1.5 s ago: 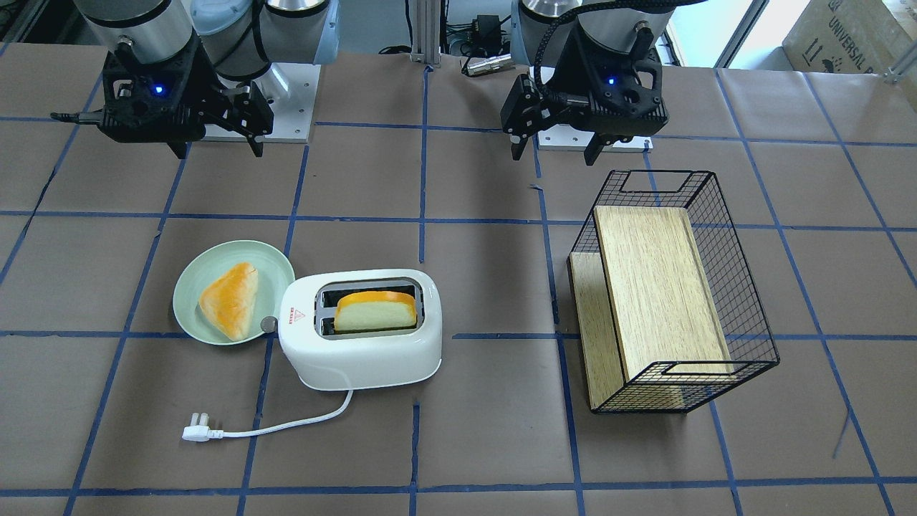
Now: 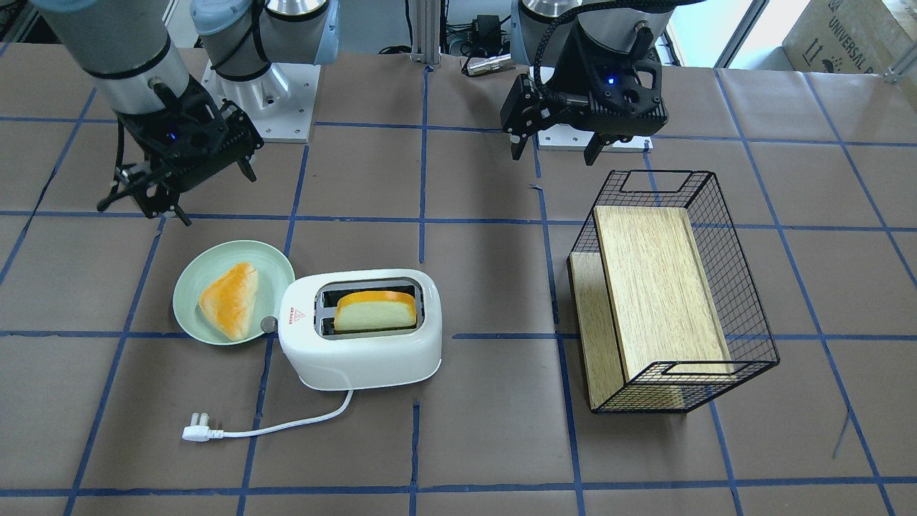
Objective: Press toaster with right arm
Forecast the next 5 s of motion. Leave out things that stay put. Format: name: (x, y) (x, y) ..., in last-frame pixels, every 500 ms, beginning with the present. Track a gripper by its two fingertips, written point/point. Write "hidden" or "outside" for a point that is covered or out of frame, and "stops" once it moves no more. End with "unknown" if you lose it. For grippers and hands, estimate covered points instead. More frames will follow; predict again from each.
grey toaster lever: (268, 325) (268, 325) (268, 325) (268, 325) (268, 325) (268, 329) (269, 336) (270, 342) (271, 347) stops
left gripper: (188, 224)/(254, 179) (206, 255)/(244, 229) (222, 282)/(239, 270) (233, 297)/(241, 294) (251, 313)/(258, 311) (260, 324)/(266, 322) (262, 331)/(268, 330) (264, 339)/(270, 338) (265, 344)/(271, 343) stops

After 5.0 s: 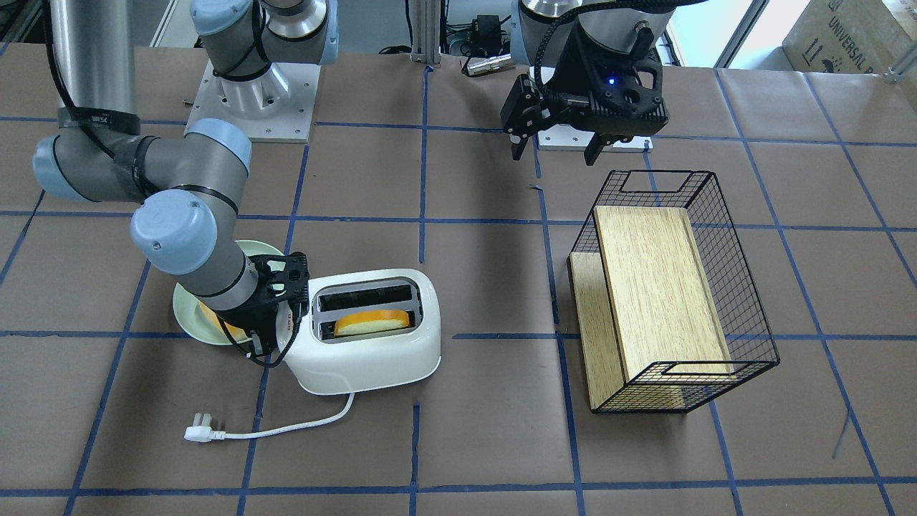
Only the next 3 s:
grey toaster lever: (272, 354) (270, 347) (267, 340) stops
left gripper: (266, 351)/(272, 350) (243, 323)/(262, 305) (220, 295)/(252, 260) (201, 265)/(245, 219) (194, 226)/(252, 191) (188, 187)/(260, 163) (185, 166)/(264, 148)

